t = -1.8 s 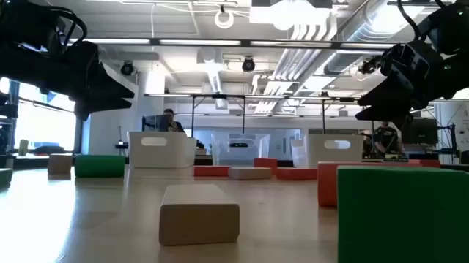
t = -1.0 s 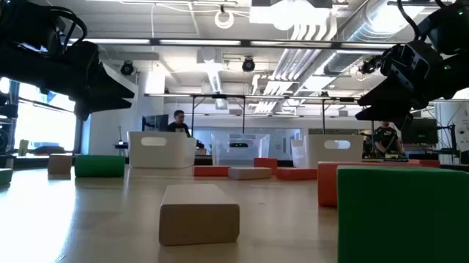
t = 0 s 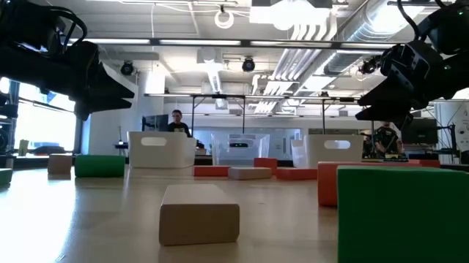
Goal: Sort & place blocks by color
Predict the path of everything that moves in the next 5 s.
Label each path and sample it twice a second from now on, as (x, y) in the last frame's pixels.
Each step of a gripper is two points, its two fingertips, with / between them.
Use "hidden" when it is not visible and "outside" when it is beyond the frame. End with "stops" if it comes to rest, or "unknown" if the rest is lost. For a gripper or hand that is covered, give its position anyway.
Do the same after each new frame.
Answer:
robot's right gripper: (357, 104)/(356, 116) (357, 104)/(356, 116) (357, 104)/(356, 116) (357, 104)/(356, 116) (357, 104)/(356, 116) (357, 104)/(356, 116) (357, 104)/(356, 116) (357, 104)/(356, 116) (356, 104)/(355, 116) (355, 101)/(356, 116) (350, 74)/(348, 92)

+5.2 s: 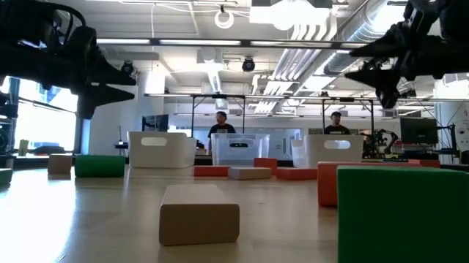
tan wooden block: hidden hidden hidden hidden hidden hidden hidden hidden (320, 126) (306, 102) (315, 116)
robot's left gripper: (135, 95)/(136, 83) (136, 88)/(138, 77) (135, 91)/(138, 81) (134, 96)/(137, 86) (134, 96)/(137, 86) (134, 96)/(137, 86) (134, 96)/(137, 86) (135, 81)/(137, 72) (129, 74)/(131, 66) (135, 61)/(138, 54) (143, 66)/(145, 60)
robot's right gripper: (348, 52)/(344, 71) (341, 44)/(342, 61) (332, 87)/(345, 101) (334, 120)/(350, 129) (347, 160)/(365, 164) (348, 177)/(366, 179) (357, 183)/(366, 183) (341, 163)/(349, 165) (299, 121)/(306, 127) (294, 94)/(300, 98) (310, 117)/(317, 120)

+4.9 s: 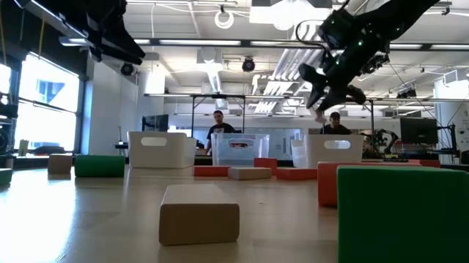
tan wooden block: (315, 112) (316, 131) hidden hidden hidden hidden hidden hidden hidden hidden hidden
green cylinder block: (100, 166) (100, 166) (100, 166) (100, 166) (100, 166) (100, 166) (119, 143) (143, 115) (164, 96) (169, 115) (169, 130)
robot's left gripper: (142, 63)/(145, 57) (138, 86)/(139, 81) (121, 106)/(117, 101) (108, 130)/(106, 128) (104, 153)/(101, 154) (98, 175)/(95, 181) (118, 154)/(117, 156) (155, 110)/(158, 108) (160, 104)/(165, 103) (165, 120)/(170, 120) (165, 138)/(171, 137)
robot's right gripper: (308, 110)/(314, 113) (314, 135)/(321, 136) (309, 133)/(321, 136) (294, 122)/(306, 128) (290, 119)/(302, 126) (288, 118)/(299, 125) (281, 93)/(290, 102) (273, 72)/(280, 85) (273, 69)/(277, 80) (283, 76)/(282, 87) (292, 80)/(285, 87)

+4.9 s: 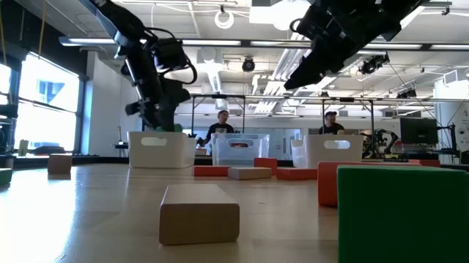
flat red block: (298, 174) (298, 174) (298, 174) (298, 174) (296, 165) (292, 141) (276, 110) (257, 76) (253, 54) (248, 57) (248, 96)
robot's left gripper: (165, 136)/(171, 136) (164, 139)/(172, 138) (172, 122)/(181, 121) (154, 108)/(160, 107) (129, 103)/(134, 103) (112, 101)/(117, 101) (112, 99)/(117, 97) (120, 96)/(125, 94) (136, 91)/(142, 87) (132, 91)/(134, 84) (125, 89)/(126, 79)
robot's right gripper: (291, 79)/(285, 87) (296, 112)/(285, 115) (298, 139)/(286, 139) (301, 176)/(289, 172) (302, 181)/(297, 179) (300, 159)/(297, 160) (271, 104)/(271, 107) (252, 77)/(255, 80) (253, 46)/(257, 50) (244, 68)/(248, 69) (245, 115)/(249, 115)

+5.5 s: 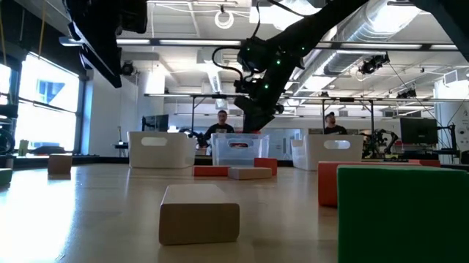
flat red block: (248, 134) (247, 149) (246, 164) stops
flat green block: (2, 177) (2, 177) (2, 177) (2, 177) (2, 177) (2, 177) (7, 177) (55, 154) (129, 114) (153, 109) (163, 111)
robot's left gripper: (120, 86)/(119, 75) (110, 80)/(98, 66) (95, 69)/(61, 56) (48, 100)/outside (18, 148)/outside (11, 185)/outside outside (74, 145)/(62, 146) (140, 109)/(137, 110) (156, 108)/(156, 110) (162, 113)/(163, 115)
robot's right gripper: (244, 136)/(248, 135) (241, 135)/(247, 133) (236, 122)/(243, 121) (230, 95)/(237, 96) (233, 96)/(240, 97) (238, 99)/(245, 100) (238, 100)/(244, 102) (255, 107)/(259, 108) (277, 107)/(280, 107) (300, 102)/(302, 99) (327, 107)/(327, 101)

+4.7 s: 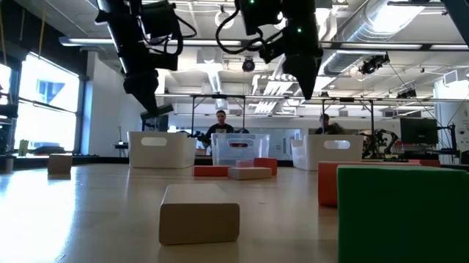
flat green block: (157, 113) (167, 110) (168, 117) (171, 126) hidden hidden hidden hidden hidden hidden hidden
thick red block: (424, 166) (424, 166) (424, 166) (424, 166) (424, 166) (424, 166) (405, 156) (373, 139) (340, 123) (307, 112) (274, 106)
robot's left gripper: (156, 113)/(156, 114) (165, 113)/(166, 113) (164, 121)/(166, 121) (168, 131)/(171, 131) (166, 126)/(171, 126) (162, 100)/(166, 98) (167, 78)/(170, 71) (167, 69)/(169, 60) (168, 70)/(170, 61) (168, 69)/(170, 61) (157, 73)/(158, 65)
robot's right gripper: (309, 100)/(311, 95) (348, 109)/(349, 102) (375, 106)/(381, 104) (408, 133)/(411, 133) (402, 136)/(403, 136) (422, 153)/(417, 151) (427, 172)/(420, 167) (427, 182)/(424, 179) (357, 142)/(358, 142) (269, 85)/(274, 89) (246, 70)/(251, 74)

